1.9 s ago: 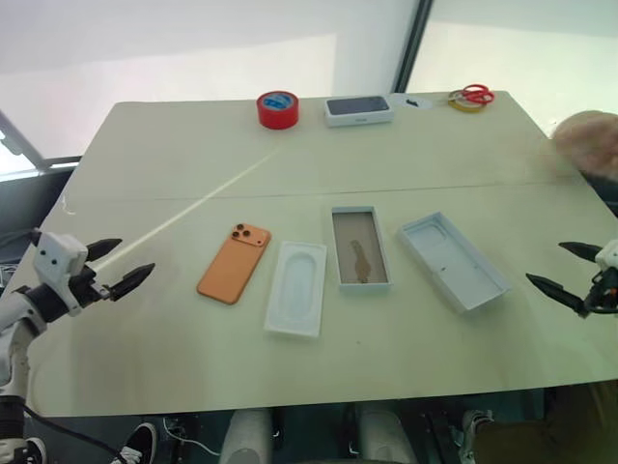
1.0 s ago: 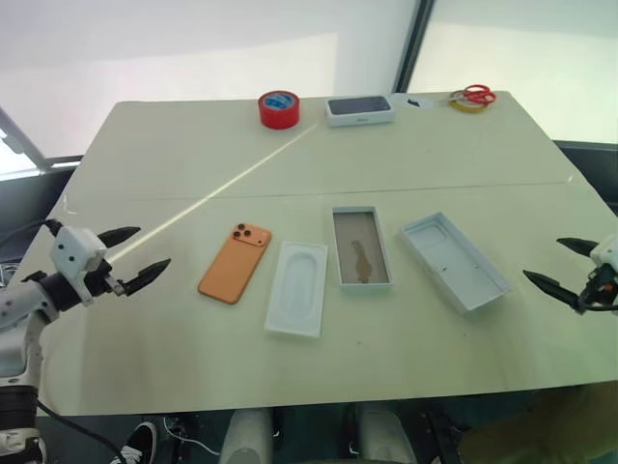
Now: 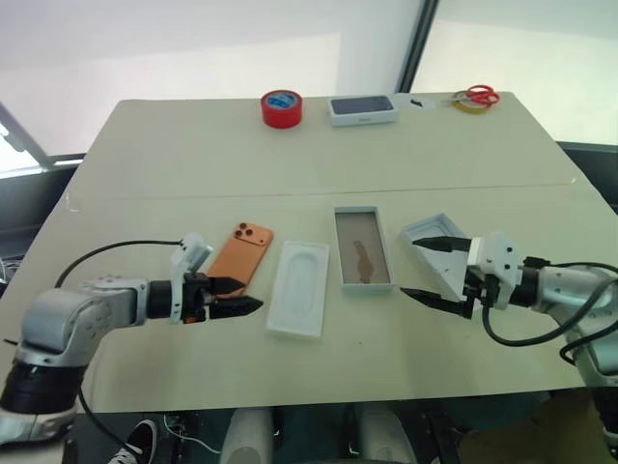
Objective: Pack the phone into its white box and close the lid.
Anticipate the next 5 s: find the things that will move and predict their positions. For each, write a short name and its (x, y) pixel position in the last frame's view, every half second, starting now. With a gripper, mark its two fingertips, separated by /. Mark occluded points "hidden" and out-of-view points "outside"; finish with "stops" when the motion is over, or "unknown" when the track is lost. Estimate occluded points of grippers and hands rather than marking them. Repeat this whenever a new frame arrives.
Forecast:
white moulded insert tray: (296, 289) (300, 289) (295, 267) (291, 245) (287, 230) (304, 218) (329, 229) (335, 248) (337, 251) (332, 252) (330, 252)
white box base with brown interior: (361, 248) (361, 248) (363, 248) (366, 248) (366, 247) (342, 252) (335, 254) (335, 254) stops
left gripper: (246, 285)/(264, 304) (287, 289)/(296, 293) (278, 269)/(285, 270) (268, 248)/(274, 248) (263, 235)/(267, 233) (278, 226)/(282, 223) (304, 236)/(307, 234) (315, 237)/(321, 231) (256, 223)/(278, 246) (230, 235)/(257, 263) (226, 238)/(249, 255)
right gripper: (411, 242)/(400, 288) (408, 246)/(394, 291) (392, 256)/(382, 292) (376, 266)/(371, 292) (358, 277)/(354, 289) (330, 276)/(328, 297) (379, 253)/(372, 280) (388, 231)/(378, 258) (346, 223)/(343, 230) (323, 255)/(323, 258) (308, 250)/(308, 253)

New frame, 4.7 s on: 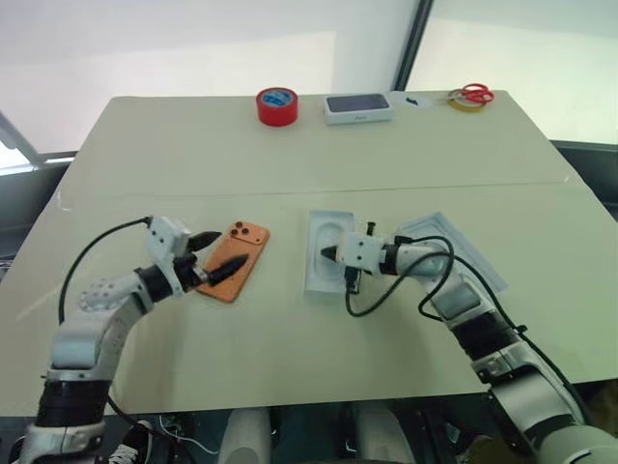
orange phone: (235, 263) (239, 263) (243, 263) (247, 262) (250, 257) (251, 254) (247, 256) (246, 252) (252, 249) (256, 240) (267, 206)
white moulded insert tray: (330, 252) (330, 252) (330, 252) (330, 252) (330, 252) (330, 252) (330, 252) (330, 252) (330, 252) (328, 252) (308, 246)
white box base with brown interior: (330, 255) (330, 255) (330, 255) (330, 255) (330, 255) (330, 255) (330, 255) (330, 255) (330, 255) (328, 255) (308, 248)
left gripper: (222, 233)/(249, 255) (228, 242)/(249, 256) (235, 250)/(250, 256) (242, 257)/(253, 255) (255, 253)/(266, 251) (260, 253)/(270, 250) (254, 257)/(261, 255) (249, 257)/(255, 254) (254, 254)/(259, 251) (258, 246)/(264, 243) (270, 213)/(276, 209)
right gripper: (321, 250)/(321, 253) (300, 250)/(300, 254) (279, 250)/(279, 254) (263, 250)/(263, 254) (266, 247)/(266, 251) (265, 247)/(265, 251) (263, 248)/(263, 252) (267, 225)/(267, 228) (314, 270)/(316, 306) (323, 284)/(324, 312) (306, 284)/(306, 289)

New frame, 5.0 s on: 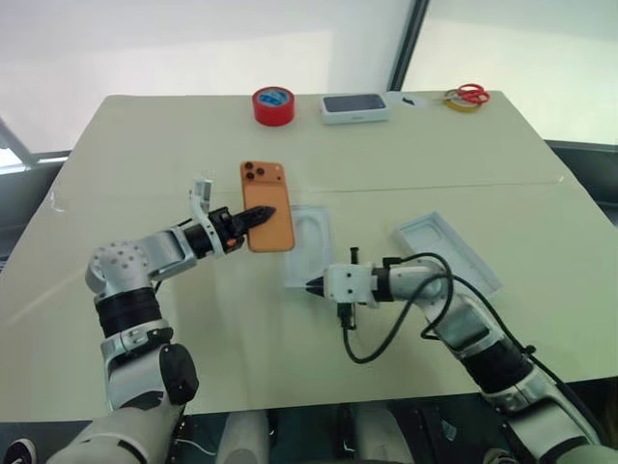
orange phone: (267, 206) (280, 219) (293, 232) (301, 236) (301, 239) (313, 241) (362, 253) (375, 260) stops
white box base with brown interior: (308, 248) (305, 246) (302, 243) (301, 242) (301, 242) (313, 244) (363, 256) (376, 263) stops
left gripper: (270, 213)/(276, 209) (283, 222)/(289, 218) (295, 230)/(303, 227) (291, 232)/(303, 227) (272, 235)/(282, 231) (275, 245)/(278, 243) (333, 261)/(335, 259) (341, 261)/(344, 259) (315, 248)/(319, 248) (275, 237)/(284, 254) (269, 239)/(276, 278)
right gripper: (306, 284)/(306, 289) (321, 255)/(318, 274) (337, 225)/(329, 259) (340, 214)/(330, 253) (336, 220)/(328, 251) (349, 241)/(349, 244) (387, 252)/(387, 255) (403, 258)/(403, 261) (416, 231)/(414, 236) (438, 235)/(426, 250) (433, 273)/(416, 285)

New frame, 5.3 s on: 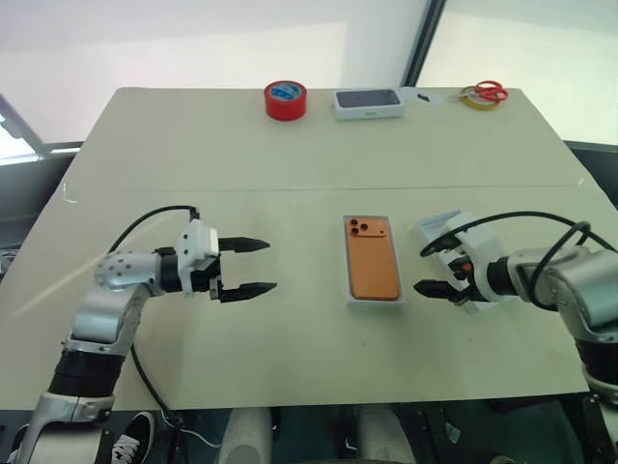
white box base with brown interior: (373, 261) (373, 261) (365, 259) (365, 259) (365, 259) (366, 259) (370, 260) (371, 260) (380, 262) (386, 262) (386, 262)
white box lid with phone picture: (464, 260) (461, 263) (440, 244) (341, 185) (309, 224) (308, 249) (333, 248) (351, 254) (371, 257) (384, 254) (385, 255)
left gripper: (270, 245)/(277, 284) (271, 249)/(279, 288) (272, 245)/(282, 283) (283, 237)/(285, 245) (283, 236)/(285, 240) (293, 240)/(295, 244) (319, 252)/(321, 255) (321, 272)/(323, 275) (337, 264)/(339, 267) (350, 255)/(352, 258) (349, 248)/(351, 251)
right gripper: (421, 281)/(413, 287) (420, 276)/(417, 279) (415, 249)/(412, 252) (324, 188)/(321, 186) (299, 223)/(296, 221) (305, 246)/(302, 244) (337, 236)/(334, 234) (399, 235)/(397, 233) (403, 240)/(402, 241) (411, 244)/(411, 247) (417, 231)/(416, 234)

